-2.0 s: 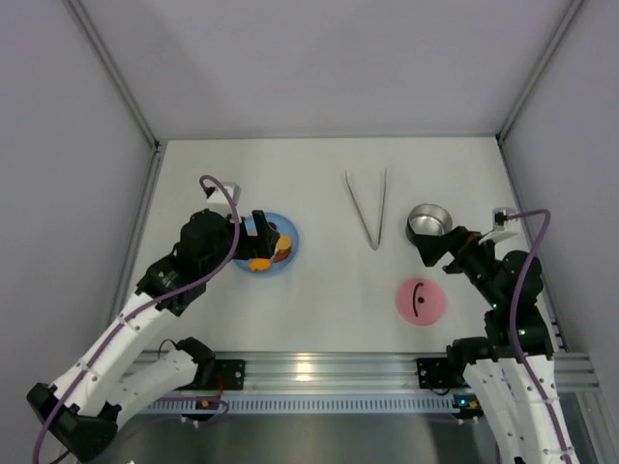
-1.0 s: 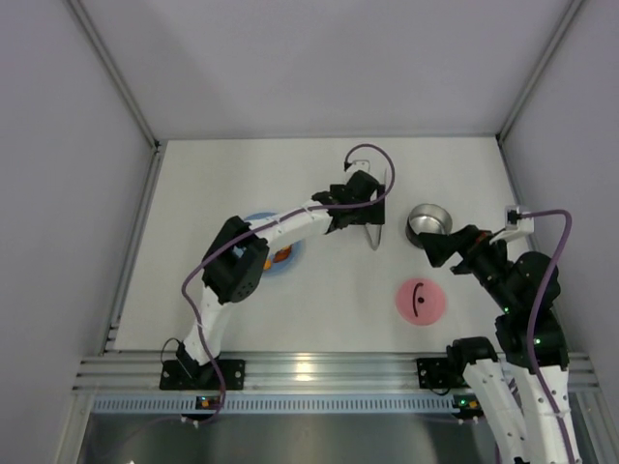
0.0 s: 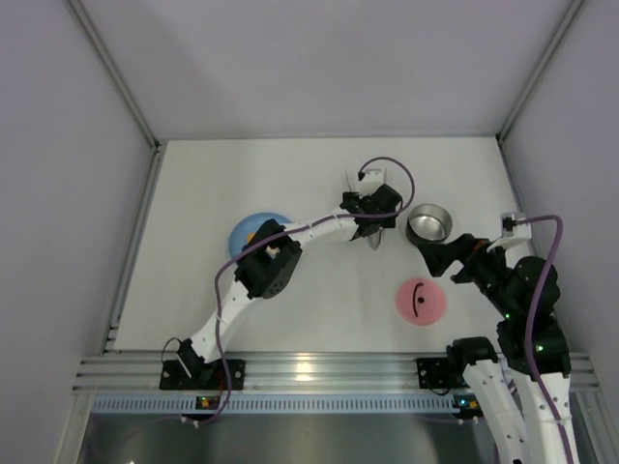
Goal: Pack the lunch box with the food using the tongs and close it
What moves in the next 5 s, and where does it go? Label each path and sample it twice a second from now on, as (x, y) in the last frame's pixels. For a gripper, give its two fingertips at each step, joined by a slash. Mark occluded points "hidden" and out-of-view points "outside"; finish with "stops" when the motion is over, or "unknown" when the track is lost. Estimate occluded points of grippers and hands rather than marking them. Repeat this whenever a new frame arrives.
metal tongs: (369, 206) (368, 206) (367, 207) (365, 206) (364, 207) (346, 216) (327, 213) (301, 221) (267, 240) (245, 265) (248, 271)
robot's left gripper: (353, 218)/(383, 218) (356, 219)/(377, 218) (351, 219)/(377, 219) (353, 223)/(377, 221) (356, 224)/(373, 222) (340, 232)/(354, 232) (322, 229)/(338, 230) (299, 231)/(316, 232) (257, 257)/(275, 256) (239, 280)/(254, 278) (239, 287)/(254, 285)
robot's right gripper: (421, 243)/(450, 244) (421, 243)/(450, 244) (421, 244)/(450, 244) (421, 244)/(450, 244) (421, 244)/(450, 244) (419, 245)/(447, 245) (415, 246)/(442, 247) (412, 244)/(439, 247) (409, 245)/(434, 249) stops

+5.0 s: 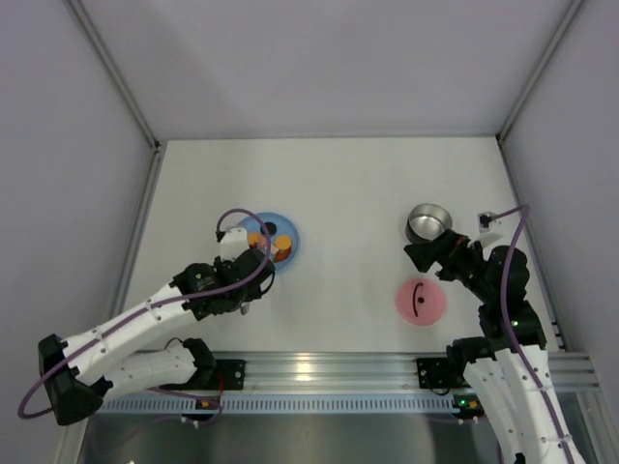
metal tongs: (248, 271) (251, 271) (253, 271) (255, 268) (265, 247) (318, 233) (381, 228) (411, 228) (405, 228) (340, 220) (274, 249)
white and red-brown sushi piece: hidden hidden hidden hidden (275, 206) (328, 206) (396, 207) (431, 222) (433, 230) stops
robot's left gripper: (239, 286)/(254, 285) (243, 285)/(258, 283) (246, 283)/(259, 282) (249, 284)/(258, 283) (259, 260)/(268, 259) (327, 237)/(336, 238) (385, 236)/(393, 238) (396, 240)/(408, 244) (389, 240)/(407, 246) (328, 230)/(348, 232) (255, 268)/(276, 265)
robot's right gripper: (407, 246)/(431, 251) (407, 246)/(431, 251) (406, 246)/(431, 251) (405, 246)/(429, 251) (405, 247)/(429, 251) (430, 234)/(460, 244) (460, 238)/(494, 253) (460, 241)/(495, 257) (456, 241)/(491, 256) (450, 242)/(484, 256) (440, 248)/(472, 261)

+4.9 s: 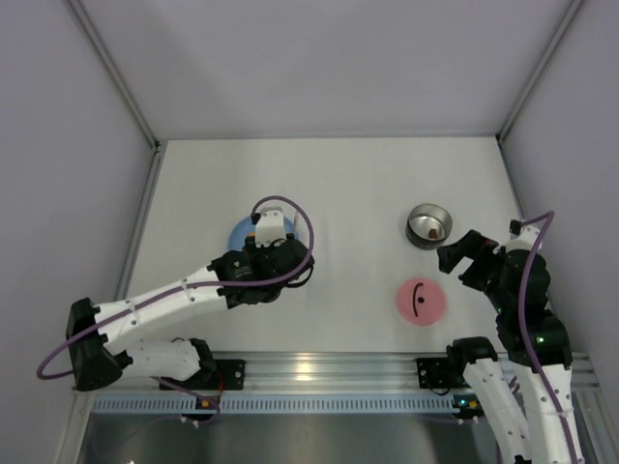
metal tongs: (280, 244) (256, 266) (254, 265) (254, 260) (256, 258) (256, 258) (256, 258) (269, 238) (343, 235) (405, 237) (410, 238)
orange swirl cookie: (253, 238) (253, 238) (253, 238) (253, 238) hidden hidden hidden (274, 206) (352, 210) (420, 216) (421, 224)
robot's left gripper: (267, 261)/(289, 260) (241, 275)/(260, 270) (243, 279)/(261, 274) (243, 275)/(260, 271) (248, 273)/(263, 269) (250, 274)/(264, 270) (251, 273)/(263, 271) (258, 253)/(270, 251) (358, 237)/(370, 239) (395, 247)/(406, 251) (396, 244)/(412, 250)
robot's right gripper: (441, 248)/(474, 261) (435, 250)/(467, 262) (434, 250)/(466, 262) (433, 249)/(465, 261) (433, 249)/(465, 261) (432, 249)/(463, 261) (432, 249)/(463, 260) (432, 249)/(463, 261) (440, 246)/(473, 259) (454, 244)/(488, 259) (453, 244)/(488, 259)

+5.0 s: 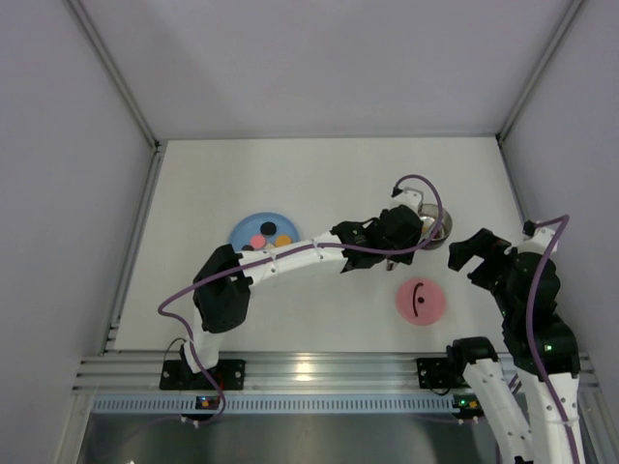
metal tongs: (410, 238) (387, 223) (303, 234) (267, 245) (268, 247) (270, 247) (271, 250) (271, 251) (273, 246) (278, 231) (309, 226)
robot's left gripper: (396, 244)/(412, 250) (380, 236)/(396, 241) (284, 247)/(303, 245) (251, 261)/(270, 257) (256, 263)/(274, 260) (262, 261)/(277, 258) (265, 264)/(279, 261) (265, 265)/(280, 263) (267, 265)/(279, 263) (272, 248)/(284, 246) (298, 236)/(311, 235)
robot's right gripper: (453, 244)/(488, 259) (452, 244)/(487, 259) (445, 248)/(479, 262) (440, 249)/(473, 263) stops

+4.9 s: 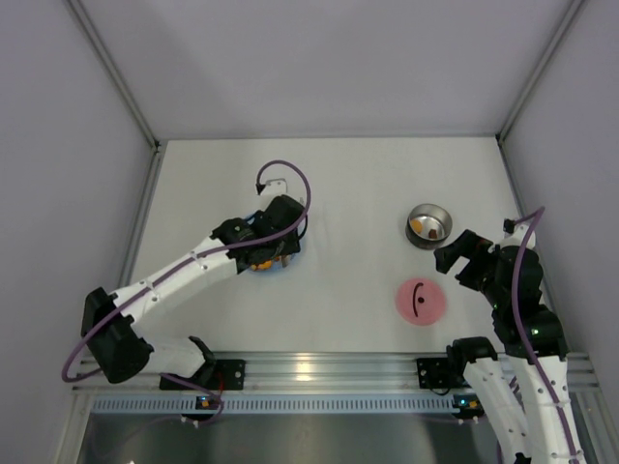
metal tongs: (289, 225) (368, 227) (407, 232) (414, 235) (396, 226) (340, 220) (291, 245) (250, 267) stops
black round cookie: hidden (407, 206) (420, 212) hidden hidden (425, 234) stops
robot's left gripper: (282, 242)/(295, 241) (359, 235)/(371, 237) (398, 242)/(410, 245) (399, 243)/(414, 247) (393, 240)/(409, 244) (323, 235)/(341, 237) (254, 269)/(270, 266) (240, 285)/(255, 281) (241, 285)/(255, 281) stops
robot's right gripper: (437, 250)/(470, 263) (444, 245)/(478, 258) (451, 242)/(486, 256) (451, 242)/(486, 256) (451, 242)/(487, 256) (446, 247)/(480, 260) (434, 251)/(467, 264) (431, 248)/(463, 260) stops

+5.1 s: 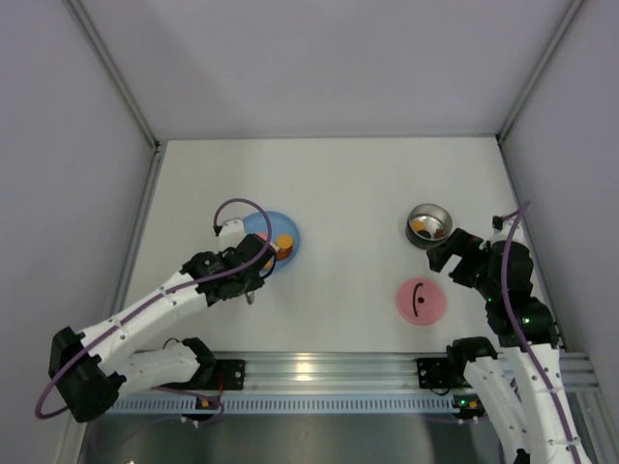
metal tongs: (248, 262) (299, 233) (373, 226) (410, 232) (416, 234) (408, 232) (362, 226) (289, 239) (263, 251) stops
dark brown chocolate piece: hidden hidden (406, 208) (424, 213) (432, 221) stops
robot's left gripper: (245, 280)/(254, 278) (263, 244)/(272, 242) (371, 236)/(380, 238) (405, 244)/(414, 246) (403, 243)/(417, 246) (399, 245)/(413, 249) (358, 232)/(373, 235) (271, 261)/(289, 259) (250, 270)/(268, 266) (257, 270)/(275, 266) (255, 272)/(271, 268)
robot's right gripper: (430, 250)/(461, 262) (431, 250)/(463, 262) (447, 244)/(481, 259) (455, 246)/(490, 263) (455, 246)/(490, 263) (455, 246)/(490, 263) (452, 247)/(486, 263) (440, 251)/(473, 266) (437, 250)/(470, 264) stops

